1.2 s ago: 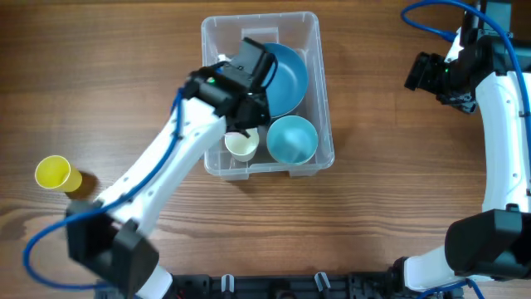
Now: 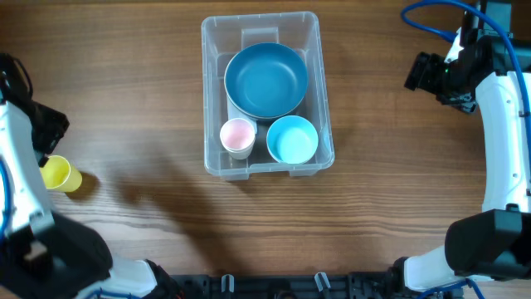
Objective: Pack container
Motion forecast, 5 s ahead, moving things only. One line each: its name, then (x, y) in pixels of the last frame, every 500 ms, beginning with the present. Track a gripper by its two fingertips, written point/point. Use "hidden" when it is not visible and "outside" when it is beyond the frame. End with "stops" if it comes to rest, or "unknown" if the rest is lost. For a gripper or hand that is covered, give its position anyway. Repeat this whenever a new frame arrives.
yellow cup: (58, 174) (62, 173) (69, 174) hidden hidden (241, 134) stops
robot's left gripper: (43, 158)/(56, 137) (65, 165)/(76, 151) (80, 164)/(80, 164) (206, 88)/(207, 88) (243, 123)/(254, 122) (201, 104)/(226, 98) (106, 88)/(148, 66) (124, 176)/(168, 160) (124, 183)/(167, 167) stops
robot's right gripper: (410, 82)/(447, 97) (407, 87)/(444, 103) (407, 87)/(444, 102) (407, 87)/(444, 102) (407, 87)/(444, 102) (400, 72)/(441, 85) (366, 39)/(412, 41) (392, 140)/(440, 147) (391, 149)/(437, 156) (387, 149)/(435, 144) (363, 159)/(406, 150)

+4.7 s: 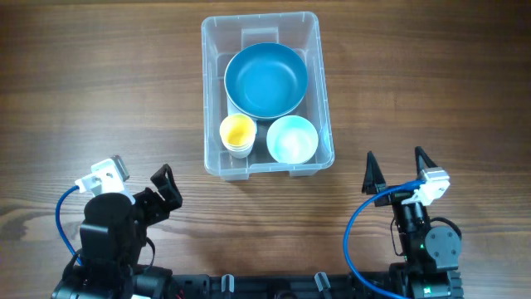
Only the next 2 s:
robot's left gripper: (125, 184)/(167, 167) (125, 184)/(167, 167) (121, 189)/(162, 172) (132, 161)/(175, 157) (134, 160)/(177, 157)

